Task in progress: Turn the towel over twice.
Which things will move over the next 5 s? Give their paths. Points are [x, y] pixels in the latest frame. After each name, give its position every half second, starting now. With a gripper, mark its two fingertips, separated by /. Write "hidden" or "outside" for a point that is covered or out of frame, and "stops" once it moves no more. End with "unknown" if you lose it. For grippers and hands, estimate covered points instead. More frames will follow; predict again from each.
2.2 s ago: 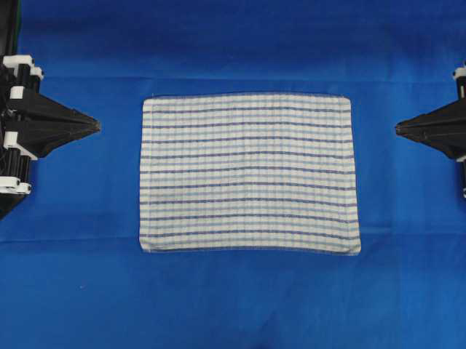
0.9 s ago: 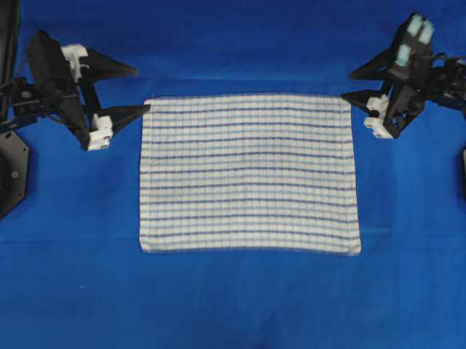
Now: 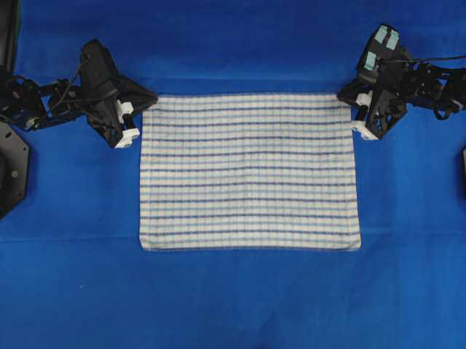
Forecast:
blue-striped white towel: [248, 172] [249, 157] [250, 90] [248, 34] [252, 41] [254, 93] [252, 130] [249, 152] [248, 160] stops
robot's left gripper: [151, 97]/[153, 102] [152, 91]/[154, 94] [140, 10]/[143, 15] outside outside [150, 132]/[150, 137] [146, 204]/[146, 208] [144, 229]/[143, 234] [149, 223]/[146, 241] [158, 184]/[152, 228] [119, 128]/[114, 178]
robot's right gripper: [341, 102]/[347, 90] [341, 90]/[347, 79] [364, 15]/[373, 3] outside outside [372, 128]/[377, 116] [357, 211]/[360, 199] [351, 233]/[353, 220] [348, 239]/[352, 214] [351, 216]/[350, 170] [398, 158]/[399, 105]

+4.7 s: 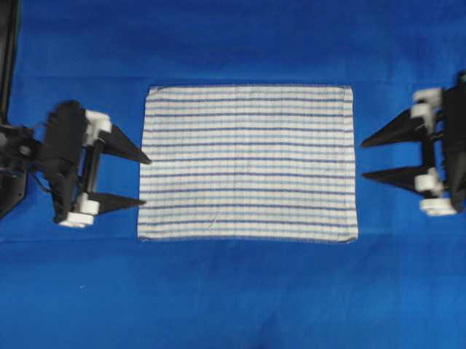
blue-striped white towel: [248, 163] [248, 163] [248, 163] [248, 163] [248, 163] [248, 162] [248, 160] [248, 121] [249, 43] [249, 9] [257, 45]
robot's left gripper: [150, 160]/[143, 206] [100, 122]/[95, 172] [96, 114]/[93, 164] [130, 89]/[137, 133] [155, 76]/[168, 113] [156, 77]/[168, 102] [161, 92]/[163, 95] [156, 66]/[158, 69] outside outside [154, 10]/[156, 15]
robot's right gripper: [367, 186]/[366, 136] [407, 156]/[408, 104] [403, 153]/[405, 103] [366, 112]/[380, 71] [347, 101]/[365, 69] [339, 102]/[356, 72] [343, 92]/[349, 82] [349, 56]/[356, 46] outside outside [384, 16]/[395, 3]

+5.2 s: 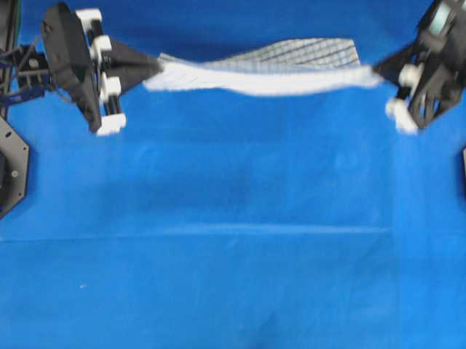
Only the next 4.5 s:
blue-striped white towel: [264, 71] [253, 123] [245, 158] [245, 159] [245, 164] stops
robot's left gripper: [163, 70]/[164, 75] [155, 179]/[154, 183] [149, 230]/[148, 234] [147, 227]/[146, 233] [151, 210]/[143, 252] [147, 164]/[139, 212] [111, 96]/[110, 149] [104, 94]/[103, 147] [69, 103]/[69, 153] [68, 106]/[68, 154]
robot's right gripper: [372, 80]/[380, 67] [361, 182]/[368, 170] [353, 230]/[360, 218] [350, 233]/[357, 220] [333, 232]/[351, 192] [352, 182]/[366, 132] [400, 134]/[416, 79] [403, 132]/[420, 79] [423, 128]/[437, 82] [427, 127]/[440, 83]

